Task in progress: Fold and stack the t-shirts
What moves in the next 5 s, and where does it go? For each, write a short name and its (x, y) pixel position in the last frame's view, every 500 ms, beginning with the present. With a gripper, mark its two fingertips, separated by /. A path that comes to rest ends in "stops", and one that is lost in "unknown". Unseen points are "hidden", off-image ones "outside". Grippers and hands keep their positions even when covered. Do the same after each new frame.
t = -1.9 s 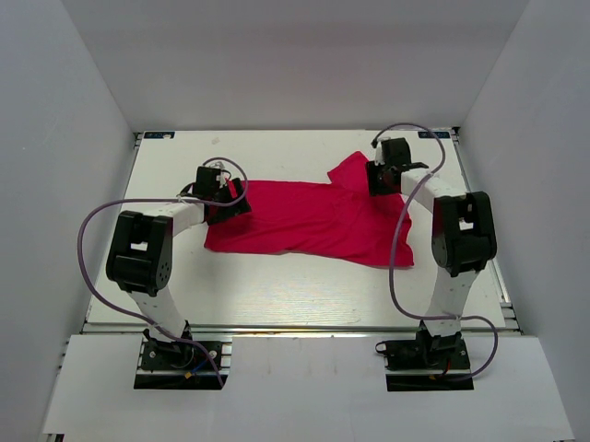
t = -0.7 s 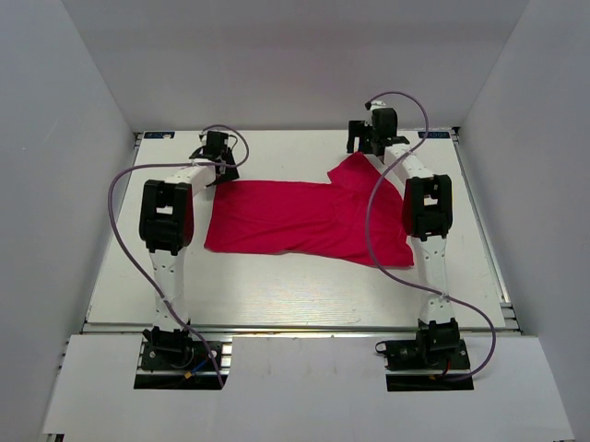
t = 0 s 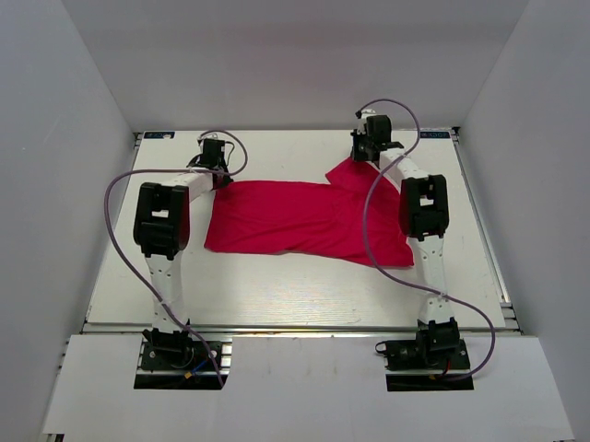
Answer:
red t-shirt: (318, 218) (319, 220) (318, 227) (317, 231) stops
robot's left gripper: (222, 183)/(222, 183) (219, 189)/(219, 189) (215, 197)/(215, 197) (211, 200)/(211, 200) (193, 213)/(218, 202) (204, 196)/(229, 187) (205, 214)/(228, 205) (215, 227)/(221, 225) (218, 210)/(218, 210) (202, 201)/(220, 194) (221, 214)/(221, 214)
robot's right gripper: (352, 155)/(352, 155) (364, 157)/(364, 157) (381, 189)/(381, 189) (390, 228)/(390, 228) (373, 252)/(393, 254) (363, 228)/(386, 229) (315, 224)/(334, 211) (291, 216)/(305, 201) (312, 233)/(333, 219) (342, 235)/(369, 228) (351, 241)/(378, 237)

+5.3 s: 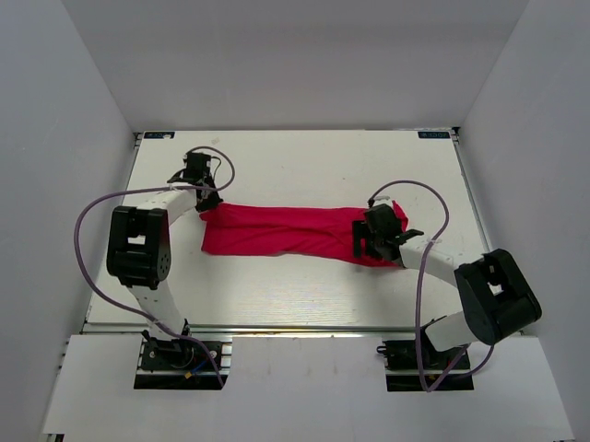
red t-shirt: (313, 233) (306, 227) (307, 228) (307, 234) (302, 238) (305, 237) (307, 237) (312, 230) (333, 204) stops
robot's left gripper: (212, 206)/(212, 206) (194, 202)/(203, 197) (183, 186)/(208, 174) (223, 215)/(247, 206) (234, 280)/(259, 270) (269, 301)/(294, 304) (252, 264)/(281, 267) (238, 220)/(268, 216) (233, 212)/(262, 207) (220, 237)/(249, 229) (212, 260)/(241, 252)
robot's right gripper: (359, 249)/(386, 247) (358, 243)/(384, 243) (356, 218)/(383, 217) (358, 224)/(384, 231) (340, 191)/(363, 197) (325, 167)/(346, 167) (317, 177)/(342, 177) (325, 186)/(349, 188) (344, 167)/(367, 164) (302, 203)/(323, 184) (300, 288)/(315, 265)

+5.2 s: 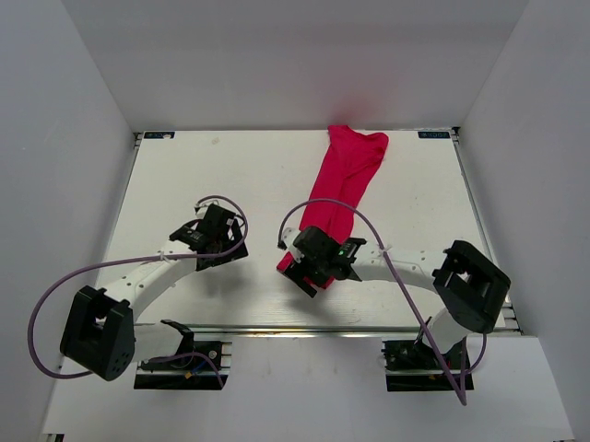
red t-shirt: (335, 203) (334, 207) (332, 213) (328, 225) (329, 218) (331, 212) (332, 210) (332, 209) (333, 205) stops
robot's left gripper: (212, 262)/(240, 254) (211, 267)/(240, 258) (211, 267)/(239, 258) (209, 267)/(238, 257) (211, 264)/(240, 255) (214, 265)/(243, 257) (217, 263)/(246, 256) (221, 264)/(249, 257) (222, 263)/(250, 257) (224, 261)/(252, 254) (227, 256)/(255, 249)
robot's right gripper: (304, 287)/(319, 265) (305, 276)/(314, 264) (304, 288)/(304, 288) (293, 282)/(293, 282) (306, 246)/(306, 246) (314, 224)/(314, 224) (323, 214)/(323, 214) (321, 208)/(321, 208) (326, 209)/(326, 209) (331, 188)/(353, 178) (303, 213)/(318, 204)

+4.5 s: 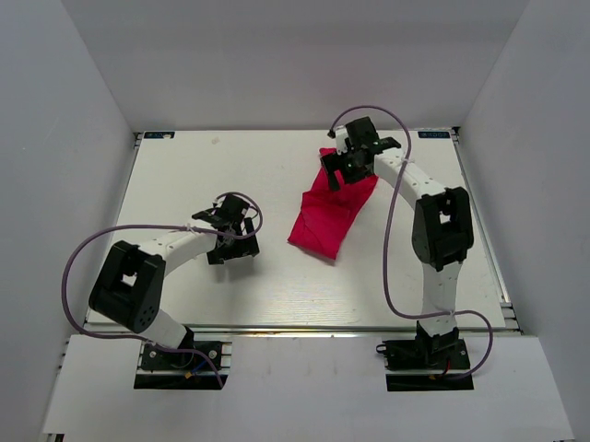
red t-shirt: (334, 203) (334, 203) (338, 199) (340, 198) (340, 198) (338, 200) (335, 206) (331, 212) stops
robot's left gripper: (224, 261)/(252, 254) (227, 255)/(255, 249) (238, 248)/(266, 245) (263, 238)/(287, 239) (284, 234)/(298, 236) (300, 240)/(300, 240) (284, 241)/(284, 241) (275, 251)/(287, 253) (277, 229)/(300, 235) (292, 223)/(311, 229) (301, 223)/(312, 226)
robot's right gripper: (330, 189)/(353, 179) (302, 213)/(316, 205) (306, 207)/(322, 206) (325, 208)/(345, 207) (340, 250)/(353, 252) (338, 251)/(338, 251) (349, 255)/(349, 255) (348, 267)/(351, 267) (341, 235)/(349, 235) (340, 230)/(347, 231) (339, 228)/(346, 229)

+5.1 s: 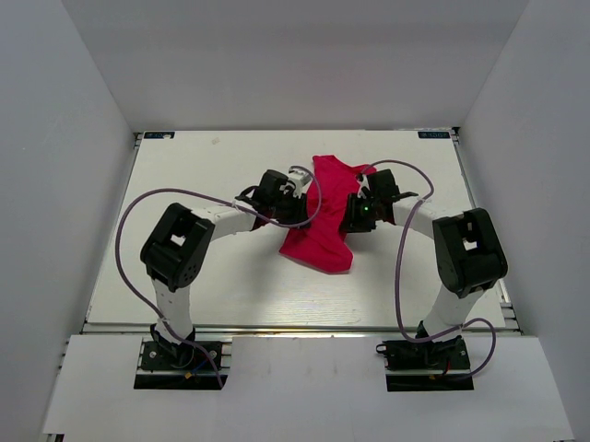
robot's left gripper: (306, 223)/(310, 225) (309, 219)/(309, 219) (314, 196)/(315, 196) (293, 195)/(312, 209) (279, 174)/(302, 185) (293, 222)/(311, 233) (314, 238)/(328, 253) (312, 244)/(324, 260) (312, 240)/(326, 255) (255, 214)/(284, 216) (222, 239)/(250, 233)
robot's right gripper: (340, 229)/(346, 230) (341, 218)/(341, 218) (350, 216)/(350, 216) (356, 207)/(357, 208) (342, 198)/(367, 198) (312, 193)/(335, 187) (316, 192)/(316, 192) (320, 190)/(320, 190) (315, 182)/(337, 175) (331, 201)/(355, 191) (307, 251)/(321, 236)

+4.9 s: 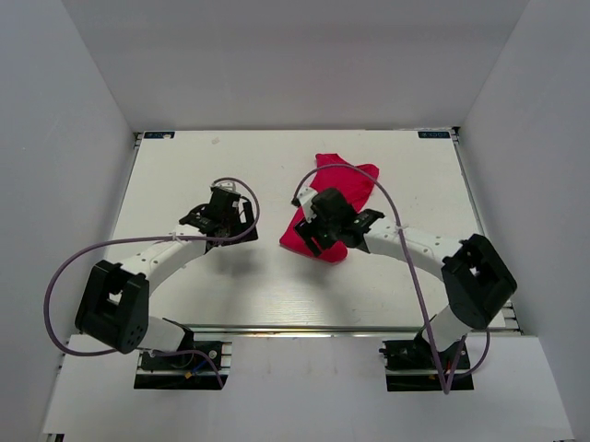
red t-shirt: (329, 207) (329, 207) (326, 223) (318, 238) (320, 233) (326, 216) (328, 208) (331, 204) (336, 203) stops
robot's left gripper: (224, 239)/(253, 234) (217, 244)/(244, 237) (215, 247)/(241, 239) (216, 249)/(242, 242) (216, 249)/(242, 242) (218, 246)/(244, 239) (221, 240)/(247, 234) (223, 237)/(248, 232) (226, 235)/(251, 230) (241, 205)/(266, 202) (295, 174)/(315, 178)
robot's right gripper: (308, 246)/(323, 231) (312, 255)/(319, 247) (309, 266)/(309, 266) (300, 248)/(300, 248) (322, 223)/(322, 223) (321, 204)/(321, 204) (329, 196)/(329, 196) (343, 181)/(343, 181) (354, 183)/(354, 183) (368, 179)/(388, 181) (356, 188)/(379, 191)

